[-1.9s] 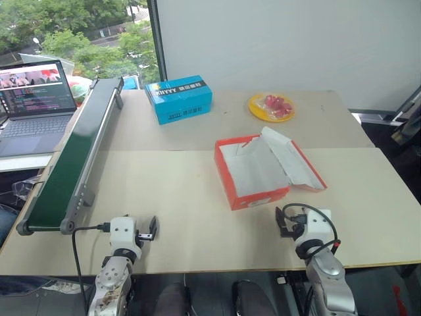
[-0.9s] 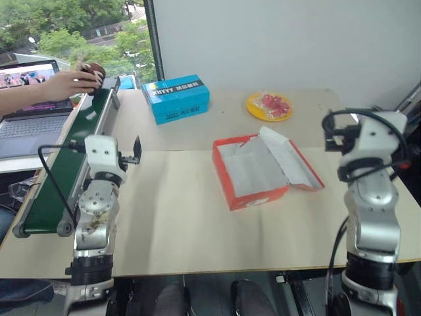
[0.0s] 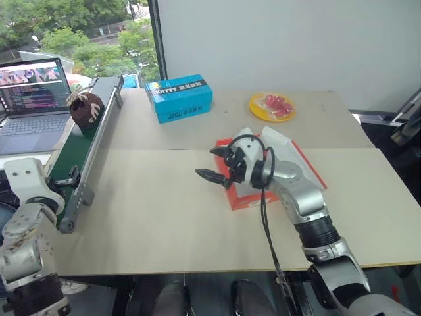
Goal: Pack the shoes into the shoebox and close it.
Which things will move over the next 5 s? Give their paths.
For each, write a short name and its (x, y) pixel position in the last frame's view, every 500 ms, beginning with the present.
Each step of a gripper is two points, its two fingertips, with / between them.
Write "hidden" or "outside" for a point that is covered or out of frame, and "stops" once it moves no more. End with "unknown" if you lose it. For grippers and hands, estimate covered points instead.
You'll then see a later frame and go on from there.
brown shoe with white laces: (86, 110) (74, 130) (67, 148) (89, 123) (197, 104) (224, 118) (228, 120) (237, 114) (264, 139) (260, 164) (264, 167)
left gripper: (38, 165)/(76, 165) (40, 165)/(78, 166) (45, 162)/(78, 165) (70, 128)/(101, 135) (178, 112)/(204, 123) (206, 126)/(231, 137) (205, 125)/(234, 134) (179, 108)/(208, 114) (149, 129)/(177, 137) (153, 136)/(180, 148) (152, 143)/(179, 154)
right gripper: (195, 171)/(209, 151) (194, 168)/(209, 148) (196, 167)/(212, 148) (199, 155)/(217, 142) (219, 111)/(230, 105) (237, 98)/(244, 96) (245, 100)/(249, 95) (251, 94)/(256, 88) (265, 119)/(268, 112) (254, 146)/(258, 139) (256, 153)/(260, 144)

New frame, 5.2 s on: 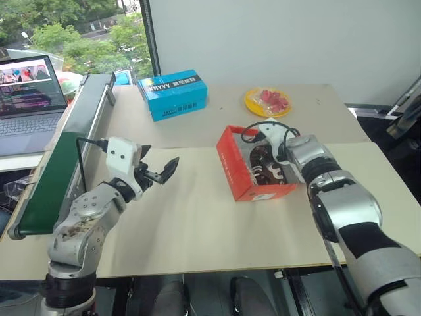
brown shoe with white laces: hidden hidden hidden (91, 75) (86, 100) (77, 119) (67, 139) (68, 144) (101, 125) (178, 106) (199, 107)
left gripper: (151, 145)/(179, 157) (139, 146)/(168, 156) (94, 150)/(128, 150) (78, 153)/(114, 152) (67, 149)/(104, 149) (37, 148)/(74, 149) (36, 140)/(68, 144) (57, 140)/(75, 147) (91, 121)/(104, 125) (169, 107)/(180, 110) (189, 108)/(201, 111)
right gripper: (257, 155)/(261, 146) (235, 135)/(247, 110) (211, 169)/(227, 153) (202, 162)/(221, 147) (183, 159)/(200, 142) (175, 161)/(189, 140) (180, 165)/(194, 144) (182, 162)/(197, 142) (189, 146)/(204, 133) (213, 97)/(222, 96) (216, 99)/(223, 97)

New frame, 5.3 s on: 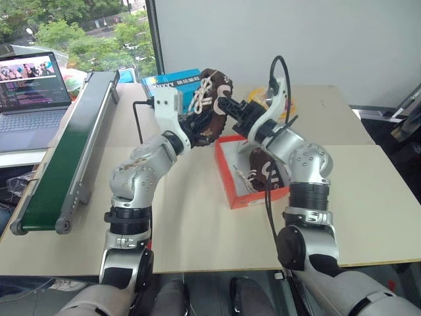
brown shoe with white laces: (211, 107) (241, 98) (249, 141) (247, 166) (244, 169) (242, 170) stops
red shoebox with hinged lid: (263, 169) (263, 169) (263, 169) (263, 169) (264, 168) (265, 167) (265, 167) (265, 167) (267, 166) (272, 161) (260, 157)
left gripper: (201, 108)/(213, 112) (155, 127)/(174, 135) (154, 148)/(172, 158) (154, 149)/(173, 160) (153, 147)/(172, 159) (166, 151)/(183, 165) (193, 148)/(205, 166) (203, 139)/(212, 159) (194, 144)/(203, 163) (191, 140)/(200, 159) (192, 140)/(201, 160)
right gripper: (218, 100)/(224, 98) (246, 88)/(251, 84) (251, 129)/(256, 125) (250, 155)/(254, 149) (243, 160)/(247, 145) (248, 151)/(256, 141) (296, 160)/(304, 156) (300, 212)/(306, 204) (296, 210)/(304, 201) (303, 173)/(310, 170) (288, 132)/(295, 132)

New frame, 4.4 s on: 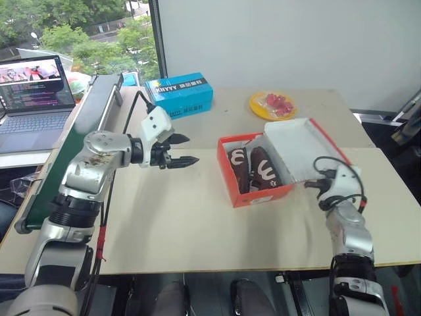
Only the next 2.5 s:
red shoebox with hinged lid: (275, 163) (261, 155) (256, 165) (255, 169) stops
left gripper: (190, 140)/(200, 159) (193, 140)/(202, 159) (188, 144)/(199, 163) (183, 146)/(195, 164) (184, 149)/(197, 167) (184, 151)/(196, 169)
right gripper: (304, 185)/(312, 180) (297, 127)/(304, 127) (251, 151)/(258, 150) (237, 161)/(243, 158) (253, 164)/(266, 152) (273, 166)/(289, 149)

